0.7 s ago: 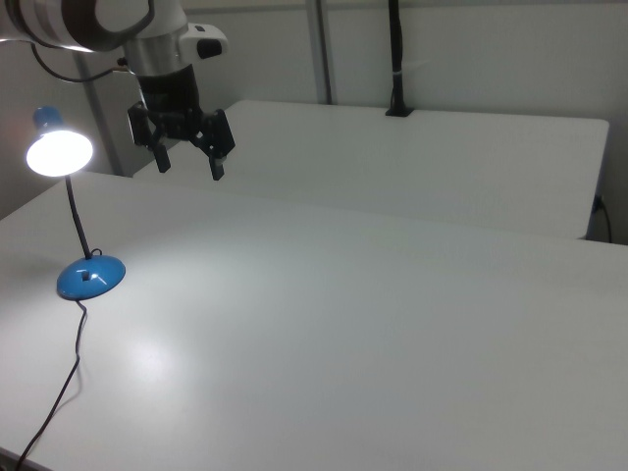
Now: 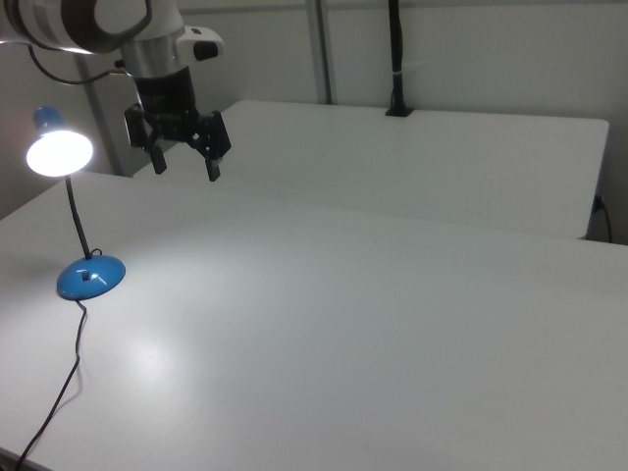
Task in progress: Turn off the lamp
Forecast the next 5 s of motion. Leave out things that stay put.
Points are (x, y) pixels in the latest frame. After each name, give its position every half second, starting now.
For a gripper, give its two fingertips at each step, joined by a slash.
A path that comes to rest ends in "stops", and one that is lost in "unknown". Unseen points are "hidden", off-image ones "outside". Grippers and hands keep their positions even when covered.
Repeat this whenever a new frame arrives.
gripper: (214, 178)/(166, 172) (213, 183)/(160, 182) (165, 222)/(128, 224) (113, 254)/(113, 254) (92, 266)/(92, 266) (79, 277)/(79, 277) (85, 278)/(84, 277) (85, 278)/(85, 278) (85, 279)/(85, 278) (85, 280)/(85, 280) (91, 302)/(91, 302)

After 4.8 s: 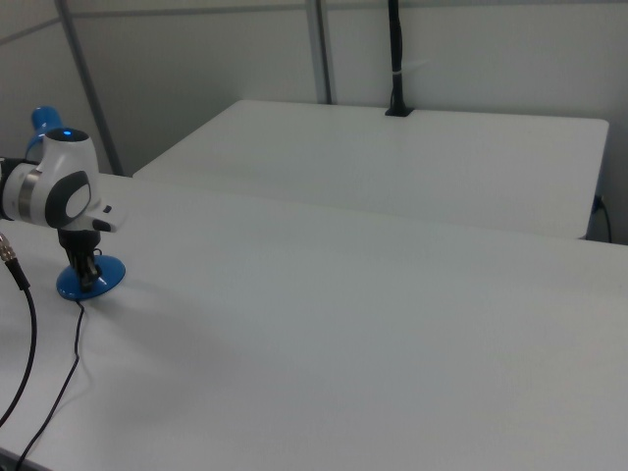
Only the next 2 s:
gripper: (87, 290)/(87, 290) (98, 297)/(98, 296) (133, 264)/(131, 263) (194, 221)/(164, 212) (233, 196)/(185, 190)

